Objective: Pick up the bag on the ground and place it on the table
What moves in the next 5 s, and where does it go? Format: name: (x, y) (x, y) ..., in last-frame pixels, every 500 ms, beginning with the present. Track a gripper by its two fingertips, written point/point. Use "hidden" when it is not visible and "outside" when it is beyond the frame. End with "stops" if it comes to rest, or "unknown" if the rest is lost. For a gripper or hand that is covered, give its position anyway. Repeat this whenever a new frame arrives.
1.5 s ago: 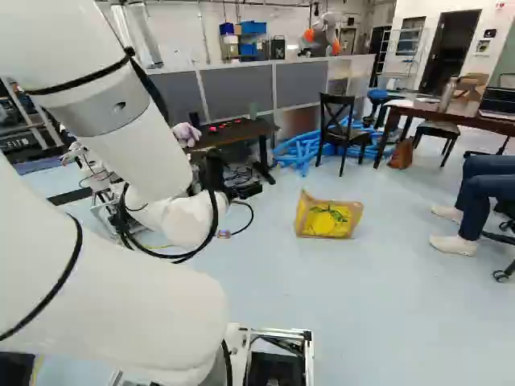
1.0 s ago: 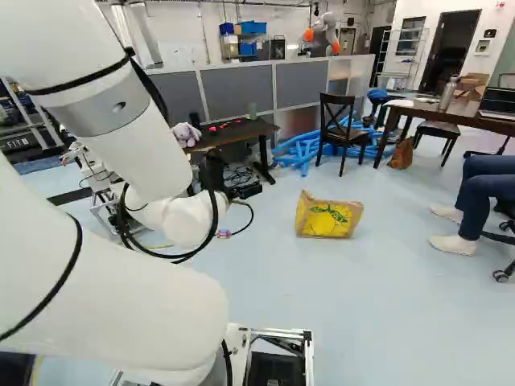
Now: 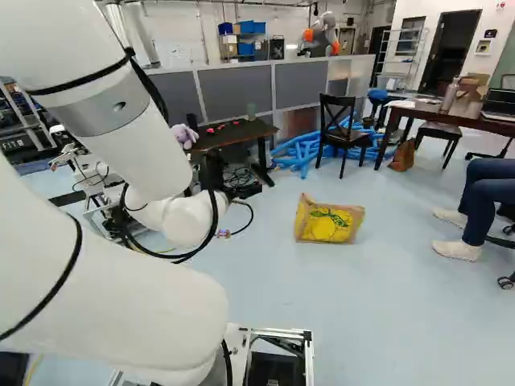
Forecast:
brown bag with yellow lemon print: (328, 221) (317, 227) (307, 232) (306, 244) (300, 254) (290, 262) (275, 277) (272, 286) stops
black robot gripper: (262, 190)/(254, 184) (262, 190)/(254, 184) (262, 190)/(254, 184) (262, 190)/(254, 184) (262, 190)/(254, 184) (262, 190)/(254, 184) (262, 190)/(254, 184) (263, 188)/(255, 183) (265, 187)/(258, 182) (269, 190)/(262, 185) (270, 197)/(264, 192)

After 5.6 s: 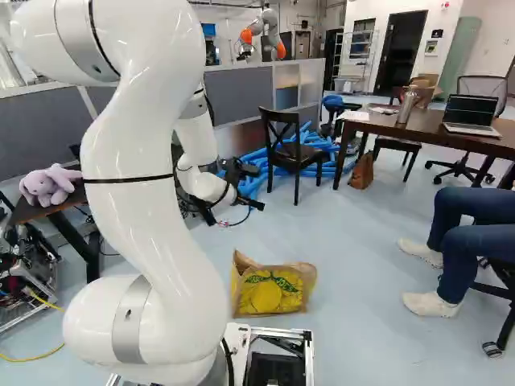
black robot gripper: (265, 209)/(261, 203) (256, 221)/(253, 216) (248, 233)/(246, 227) (244, 243)/(243, 236) (247, 251)/(245, 244) (252, 259)/(251, 252) (259, 266)/(257, 259) (266, 271)/(264, 264) (266, 276)/(264, 268) (262, 281)/(260, 272) (258, 286)/(257, 276)

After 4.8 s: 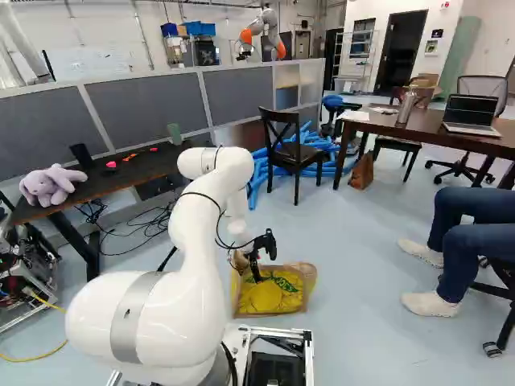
brown bag with yellow lemon print: (272, 286) (272, 286) (272, 288) (272, 288) (272, 286) (270, 281) (269, 277) (261, 273) (253, 271) (247, 273) (249, 278)
black robot gripper: (259, 284)/(257, 274) (257, 289)/(256, 278) (258, 295)/(257, 283) (259, 287)/(257, 284) (259, 284)/(257, 281) (257, 279)/(256, 276) (256, 274)/(254, 271) (249, 271)/(248, 268) (239, 271)/(237, 268) (233, 276)/(231, 273) (233, 280)/(230, 277)

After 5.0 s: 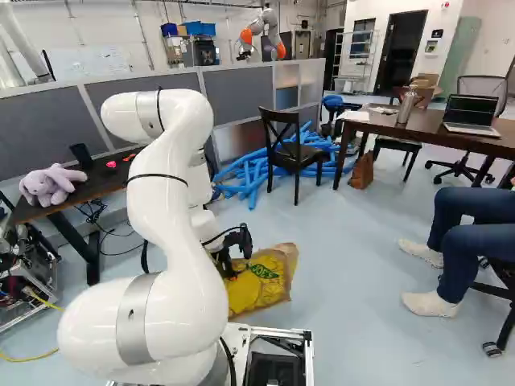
brown bag with yellow lemon print: (249, 278) (248, 274) (247, 271) (252, 265) (247, 254) (242, 247) (238, 244) (237, 240) (236, 233) (235, 225) (234, 218)
black robot gripper: (233, 280)/(230, 277) (231, 277)/(229, 274) (233, 274)/(230, 271) (237, 267)/(235, 264) (234, 255)/(232, 252) (232, 249)/(229, 246) (231, 249)/(229, 245) (233, 245)/(231, 242) (236, 235)/(233, 233) (238, 225)/(234, 222) (239, 215)/(236, 213)

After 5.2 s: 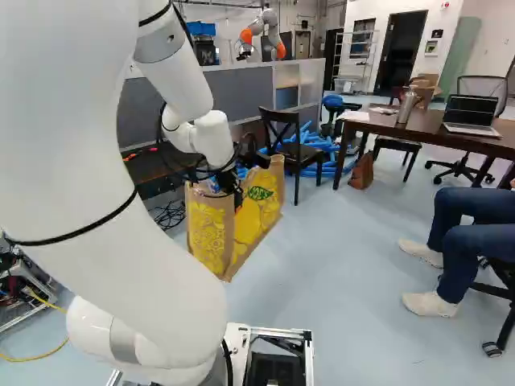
brown bag with yellow lemon print: (234, 216) (232, 209) (228, 203) (222, 195) (217, 187) (212, 179) stops
black robot gripper: (240, 211)/(237, 209) (239, 203)/(236, 201) (237, 195)/(233, 192) (232, 185)/(229, 183) (228, 176)/(224, 174) (224, 167)/(220, 166) stops

